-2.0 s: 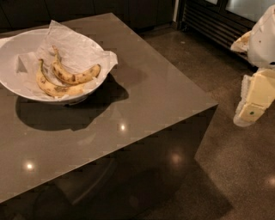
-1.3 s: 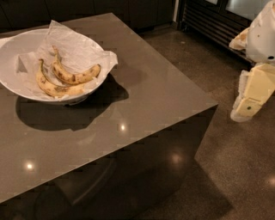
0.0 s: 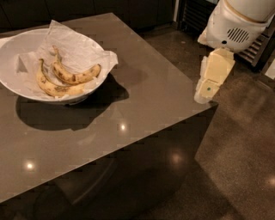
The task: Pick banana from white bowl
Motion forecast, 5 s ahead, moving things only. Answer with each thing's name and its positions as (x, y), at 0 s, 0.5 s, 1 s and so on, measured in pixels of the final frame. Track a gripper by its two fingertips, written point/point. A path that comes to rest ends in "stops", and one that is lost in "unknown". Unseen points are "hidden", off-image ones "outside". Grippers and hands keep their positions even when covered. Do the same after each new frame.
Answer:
robot gripper: (201, 101)/(199, 41) (169, 89)/(170, 35) (155, 84)/(158, 32) (147, 82)/(150, 31) (132, 76)/(135, 27) (117, 71)/(120, 24) (101, 64)/(104, 19) (88, 58)/(90, 17) (79, 54)/(80, 15) (81, 58)/(81, 21) (80, 63)/(81, 28)

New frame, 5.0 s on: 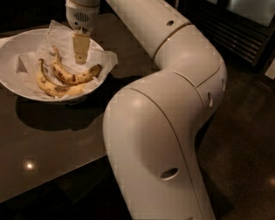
robot gripper: (80, 63)/(81, 28) (76, 67)/(74, 32) (70, 70)/(66, 35) (68, 73)/(65, 38) (68, 77)/(67, 42) (69, 80)/(70, 46) (70, 83)/(73, 49) (72, 84)/(74, 55) (74, 83)/(76, 64) (75, 83)/(77, 70) (74, 82)/(76, 72)

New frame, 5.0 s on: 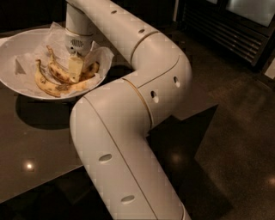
spotted yellow banana: (71, 72) (68, 71) (67, 70) (65, 69) (62, 65) (56, 62) (50, 57) (47, 51) (49, 48) (54, 45) (58, 46)
robot gripper: (74, 82)/(76, 72) (71, 81)/(73, 72) (70, 80)/(71, 71) (69, 79)/(70, 70) (67, 76)/(68, 67) (62, 74)/(63, 64) (57, 70)/(58, 60) (55, 65)/(56, 54) (57, 62)/(58, 51) (61, 60)/(62, 49) (64, 61)/(65, 50)

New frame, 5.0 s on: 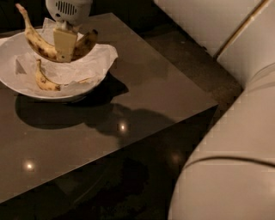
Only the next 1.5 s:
spotted yellow banana: (58, 46) (68, 52) (77, 56) (82, 59)
robot gripper: (64, 61)/(65, 50) (72, 67)/(74, 55) (79, 71)/(82, 59) (83, 74)/(86, 62)

